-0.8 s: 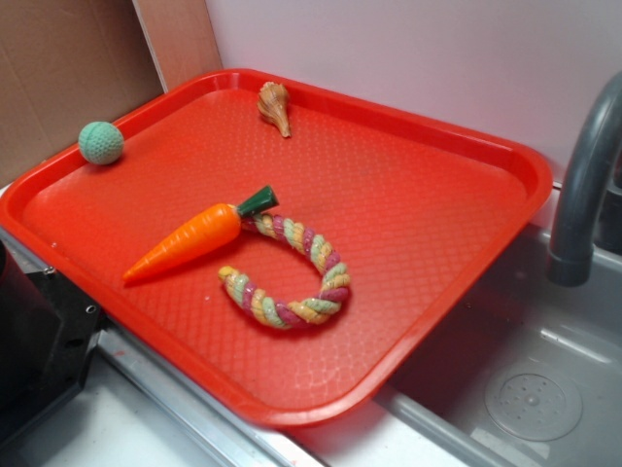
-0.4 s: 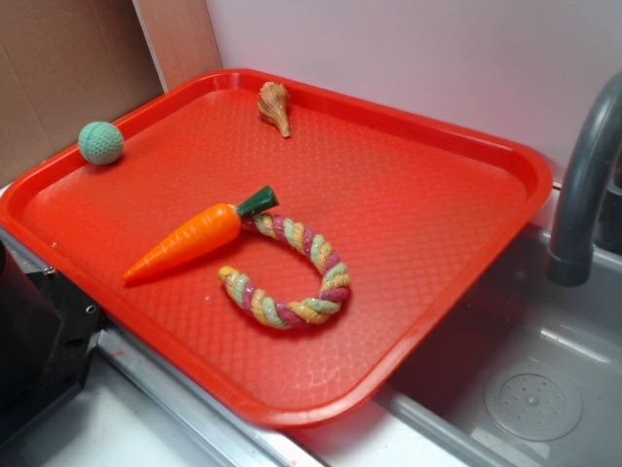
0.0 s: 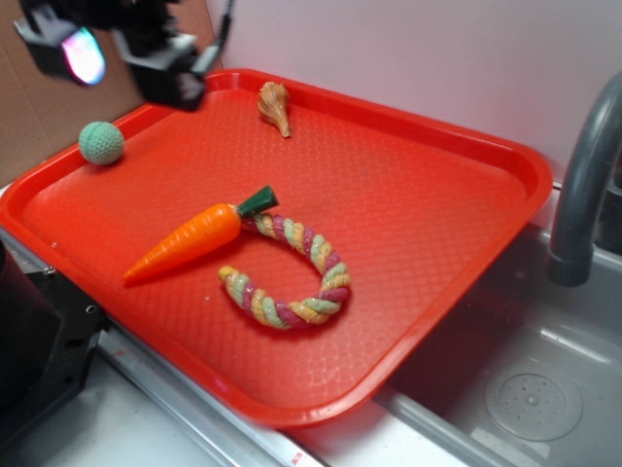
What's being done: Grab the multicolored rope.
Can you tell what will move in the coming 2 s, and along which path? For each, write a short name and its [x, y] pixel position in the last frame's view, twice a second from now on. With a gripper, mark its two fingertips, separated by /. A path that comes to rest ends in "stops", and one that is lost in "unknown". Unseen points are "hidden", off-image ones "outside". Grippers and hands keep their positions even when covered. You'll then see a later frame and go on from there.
multicolored rope: [290, 272] [290, 272] [290, 272] [248, 292] [178, 326]
orange toy carrot: [198, 236] [198, 236] [198, 236] [193, 240] [185, 247]
robot's right gripper: [100, 77]/[180, 96] [133, 112]/[225, 101] [202, 167]/[291, 160] [260, 274]/[341, 274] [215, 314]/[260, 315]

